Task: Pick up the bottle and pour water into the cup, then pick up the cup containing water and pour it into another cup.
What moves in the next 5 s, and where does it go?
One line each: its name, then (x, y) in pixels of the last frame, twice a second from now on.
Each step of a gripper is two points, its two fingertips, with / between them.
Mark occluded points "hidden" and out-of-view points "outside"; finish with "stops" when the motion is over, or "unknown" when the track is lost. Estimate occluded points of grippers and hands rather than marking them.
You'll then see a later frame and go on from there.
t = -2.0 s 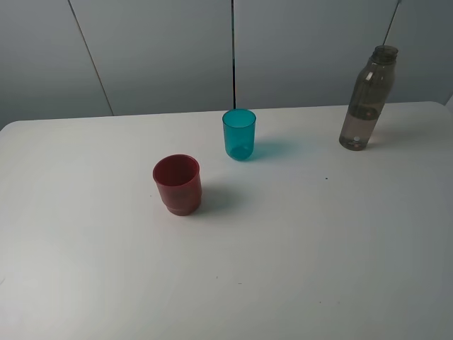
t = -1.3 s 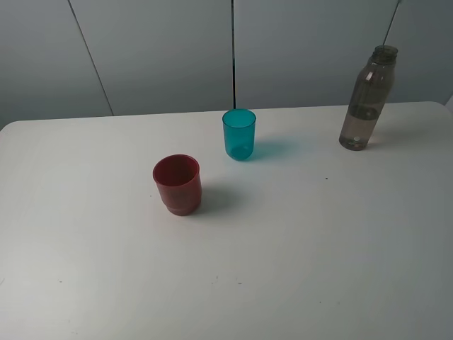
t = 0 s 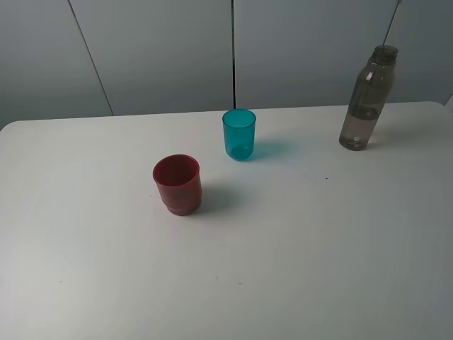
black robot gripper: outside outside outside outside outside outside (329, 137)/(341, 125) (335, 136)/(347, 124) (349, 127)/(364, 116) (346, 126)/(369, 121) (343, 123)/(373, 124)

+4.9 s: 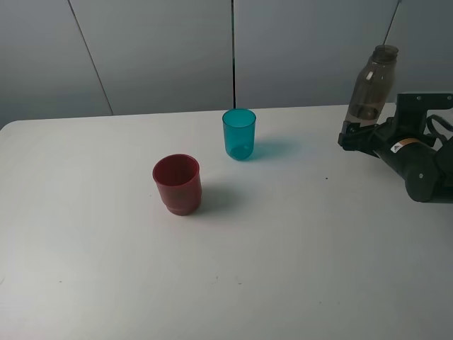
smoky transparent bottle: (368, 98) (368, 98) (368, 98) (368, 98) (368, 98) (368, 98) (365, 98) (342, 94) (309, 86) (278, 79) (284, 80)
black robot gripper: (343, 125)/(373, 126) (342, 112)/(374, 114) (341, 103)/(375, 105) (338, 106)/(374, 107) (338, 105)/(374, 106) (338, 103)/(374, 105) (338, 102)/(372, 105) (321, 101)/(351, 99) (291, 98)/(320, 88) (264, 96)/(290, 78) (272, 98)/(292, 74)

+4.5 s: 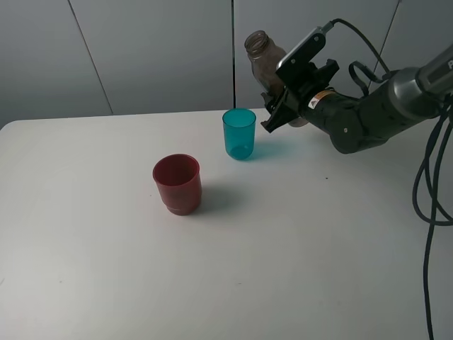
smoky transparent bottle: (277, 79) (284, 80) (290, 81) (295, 82) (297, 83) (298, 84) (298, 84) (299, 84) (299, 84) (300, 84) (300, 80)
black robot gripper: (263, 96)/(290, 78) (272, 98)/(292, 74) (280, 99)/(294, 70) (288, 101)/(297, 68) (293, 102)/(298, 67) (295, 102)/(297, 66) (297, 102)/(297, 66) (298, 102)/(296, 66) (299, 102)/(296, 66) (300, 102)/(296, 65) (300, 98)/(296, 61)

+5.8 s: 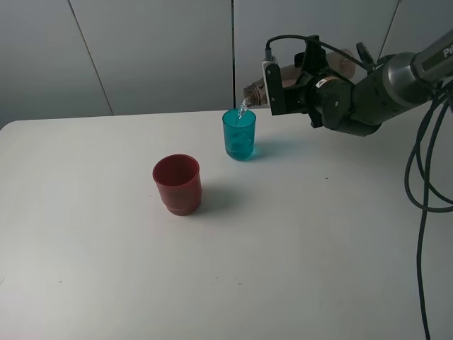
smoky transparent bottle: (301, 79) (301, 79) (300, 72) (297, 69) (293, 67) (290, 67) (290, 67) (286, 72) (285, 73) (307, 75) (341, 82)
black robot gripper: (303, 96)/(294, 59) (304, 95)/(294, 58) (303, 89)/(293, 53) (300, 85)/(289, 51) (298, 82)/(285, 50) (297, 82)/(280, 50) (297, 81)/(280, 50) (286, 89)/(285, 55) (276, 90)/(291, 63) (288, 90)/(317, 78) (316, 92)/(350, 91)

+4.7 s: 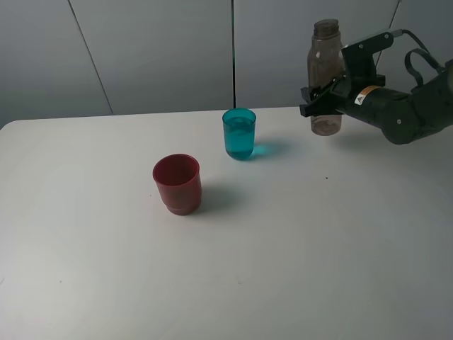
smoky transparent bottle: (326, 78) (353, 84) (356, 91) (353, 97) (352, 101) stops
black robot gripper: (303, 91)/(337, 86) (327, 93)/(361, 94) (330, 98)/(364, 100) (328, 104)/(361, 106) (327, 107)/(360, 109) (325, 112)/(365, 113) (325, 129)/(363, 128) (301, 143)/(342, 130) (275, 156)/(317, 132) (237, 160)/(274, 135) (231, 153)/(267, 132)

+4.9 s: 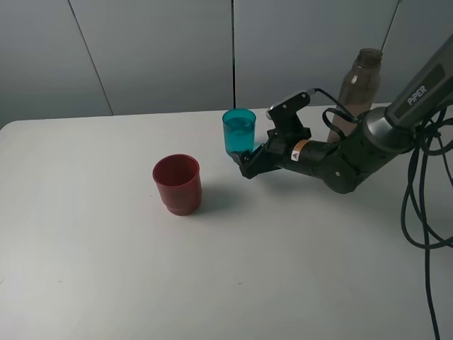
black robot gripper: (231, 154)/(268, 132) (231, 152)/(266, 130) (227, 146)/(263, 125) (224, 146)/(260, 127) (221, 147)/(257, 128) (218, 147)/(254, 129) (217, 144)/(252, 127) (215, 141)/(251, 125) (214, 140)/(251, 125) (214, 139)/(250, 124) (218, 137)/(248, 126)

